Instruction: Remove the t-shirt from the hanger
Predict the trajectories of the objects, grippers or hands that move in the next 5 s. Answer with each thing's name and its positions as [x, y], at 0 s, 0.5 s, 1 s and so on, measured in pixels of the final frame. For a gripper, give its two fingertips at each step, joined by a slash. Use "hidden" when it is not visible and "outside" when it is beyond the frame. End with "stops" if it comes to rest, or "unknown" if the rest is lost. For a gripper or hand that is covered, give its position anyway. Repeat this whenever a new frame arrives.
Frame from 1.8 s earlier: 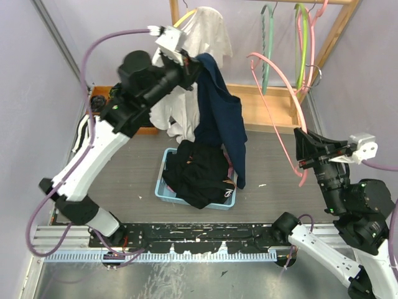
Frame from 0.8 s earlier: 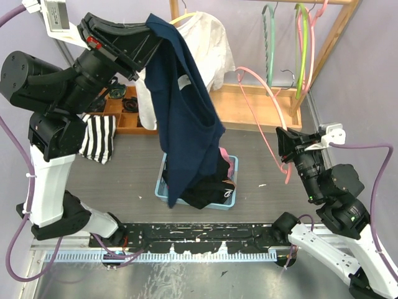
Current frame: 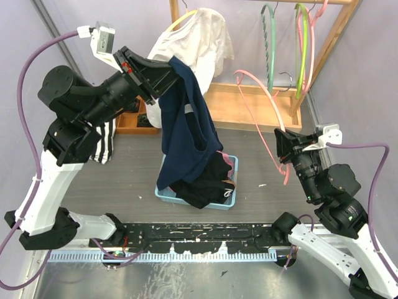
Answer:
navy t-shirt: [187, 127] [187, 137] [192, 143] [196, 153] [200, 159] [201, 160] [199, 160] [199, 161] [199, 162] stops
pink hanger: [266, 118] [261, 118] [256, 118] [255, 114] [253, 112] [250, 113] [250, 113] [248, 114] [245, 112] [244, 109] [243, 98]
robot's left gripper: [185, 67]/[185, 67] [185, 76]/[185, 76] [194, 83]/[194, 83] [197, 126]/[197, 126] [189, 172]/[189, 172] [182, 186]/[186, 189] [172, 174]/[183, 183] [182, 146]/[196, 158] [196, 148]/[209, 158] [195, 165]/[207, 172] [192, 158]/[206, 167]
robot's right gripper: [275, 128]/[279, 127] [269, 126]/[272, 125] [264, 124]/[267, 123] [265, 120]/[268, 119] [260, 119]/[264, 118] [259, 119]/[262, 118] [258, 119]/[261, 118] [255, 119]/[259, 118] [252, 117]/[255, 116] [249, 115]/[253, 114] [250, 105]/[254, 105]

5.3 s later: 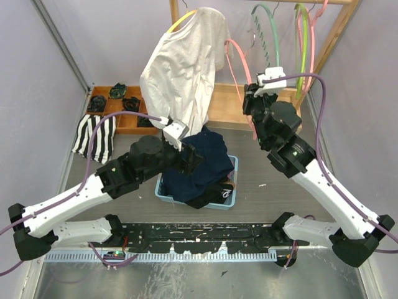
pink hanger: [243, 82] [253, 54] [250, 46] [247, 39] [247, 41] [247, 41] [252, 42] [250, 43] [246, 44] [247, 44] [251, 45]
robot's left gripper: [188, 147]/[203, 157] [182, 145]/[198, 156] [174, 141]/[192, 152] [168, 141]/[187, 152] [161, 139]/[180, 149] [154, 138]/[176, 148] [147, 139]/[170, 148] [138, 148]/[160, 156] [130, 151]/[152, 159] stops
robot's right gripper: [248, 85]/[251, 85] [259, 58]/[263, 58] [257, 47]/[261, 46] [253, 40]/[257, 40] [249, 43]/[257, 43] [257, 31]/[279, 31] [207, 34]/[228, 30] [153, 56]/[172, 52] [148, 49]/[167, 48] [149, 58]/[167, 59] [165, 65]/[183, 66]

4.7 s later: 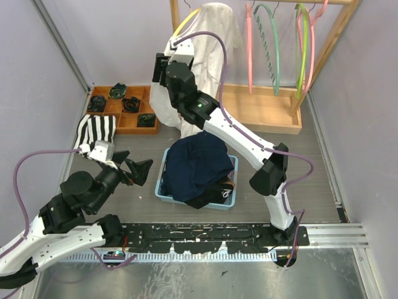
white t-shirt: [194, 71] [186, 80] [189, 80] [191, 81] [193, 81] [195, 81] [201, 83] [207, 85] [217, 93] [226, 93] [227, 88]
yellow hanger: [193, 30] [190, 33] [193, 34] [195, 35] [197, 35] [198, 35] [207, 36] [215, 38] [228, 44] [237, 47] [239, 39]
robot's left gripper: [130, 152]/[152, 159] [131, 151]/[154, 159] [134, 150]/[156, 157] [136, 149]/[158, 156] [138, 148]/[160, 155] [138, 147]/[160, 154] [142, 146]/[164, 154] [148, 143]/[170, 152] [161, 122]/[185, 132] [174, 108]/[199, 121] [175, 105]/[200, 118]
robot's right gripper: [159, 64]/[176, 65] [176, 59]/[195, 61] [186, 58]/[203, 59] [194, 54]/[201, 55] [198, 51]/[203, 51] [198, 51]/[202, 51] [210, 46]/[214, 46] [217, 52]/[221, 52] [230, 69]/[234, 69] [247, 77]/[251, 76] [252, 78]/[256, 76]

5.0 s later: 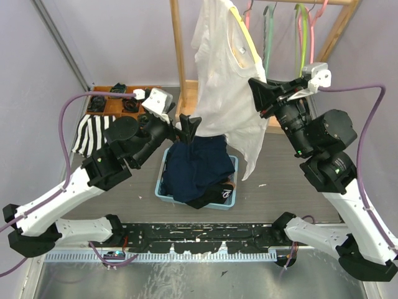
white t-shirt: [228, 87] [224, 92] [223, 102] [225, 109] [225, 112] [225, 112] [223, 114] [222, 116] [222, 118] stops
yellow hanger: [239, 39] [236, 46] [231, 59] [229, 68] [228, 72] [229, 75] [228, 78] [226, 79] [224, 80] [222, 82] [220, 82]
robot's left gripper: [176, 104]/[201, 117] [172, 72]/[200, 84] [185, 63]/[211, 73] [188, 46]/[214, 55] [204, 48]/[208, 49] [214, 53]/[214, 53] [218, 72]/[227, 79] [203, 59]/[220, 74] [209, 49]/[226, 66] [214, 52]/[225, 63] [222, 60]/[222, 60]
robot's right gripper: [253, 78]/[257, 76] [251, 87]/[255, 85] [247, 98]/[250, 96] [245, 105]/[248, 103] [243, 107]/[247, 105] [247, 108]/[250, 106] [240, 107]/[243, 105] [239, 108]/[242, 106] [237, 110]/[240, 108] [235, 111]/[238, 110] [233, 112]/[236, 110]

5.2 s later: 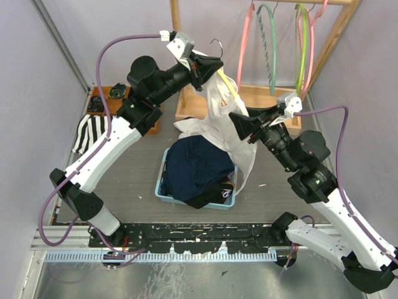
white t-shirt: [222, 120] [221, 115] [220, 113] [220, 111] [214, 110] [215, 113] [215, 117] [212, 118] [209, 118] [209, 118] [204, 117]
yellow hanger: [220, 82] [217, 81] [215, 80] [212, 77] [209, 76] [209, 79] [209, 84] [208, 86] [208, 87] [209, 86] [210, 85]
robot's left gripper: [221, 61]/[221, 61] [211, 54]/[211, 54] [207, 49]/[207, 49] [202, 43]/[202, 43] [199, 43]/[199, 43] [196, 45]/[196, 45] [201, 57]/[201, 57] [198, 52]/[198, 52] [197, 57]/[197, 57] [196, 56]/[196, 56] [196, 53]/[196, 53]
robot's right gripper: [231, 113]/[241, 107] [237, 116]/[253, 108] [250, 128]/[264, 123] [252, 138]/[252, 138] [244, 147]/[244, 147] [242, 145]/[253, 141] [251, 136]/[258, 133] [252, 139]/[252, 139] [250, 142]/[250, 142] stops

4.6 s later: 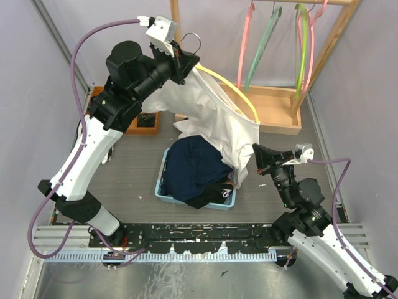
white t-shirt: [209, 118] [203, 117] [199, 120] [201, 125] [204, 130] [205, 131] [206, 131] [209, 128] [212, 124] [211, 121] [208, 115]
yellow hanger: [209, 86] [211, 84] [203, 96] [211, 110] [218, 118] [222, 119] [223, 121] [229, 119] [233, 115] [237, 115] [249, 115]
robot's left gripper: [195, 55]/[195, 55] [196, 53]/[196, 53] [191, 63]/[191, 63] [209, 81]/[209, 81] [221, 90]/[221, 90] [222, 89]/[222, 89] [221, 86]/[225, 90] [206, 85]/[218, 96] [206, 100]/[219, 109] [213, 98]/[213, 98] [194, 57]/[194, 57]
robot's right gripper: [255, 144]/[255, 144] [250, 145]/[253, 145] [261, 133]/[277, 130] [262, 111]/[280, 105] [236, 111]/[253, 104] [235, 116]/[244, 112] [236, 118]/[238, 116] [243, 120]/[246, 119] [247, 118]/[250, 117] [250, 118]/[252, 117] [280, 130]/[283, 128]

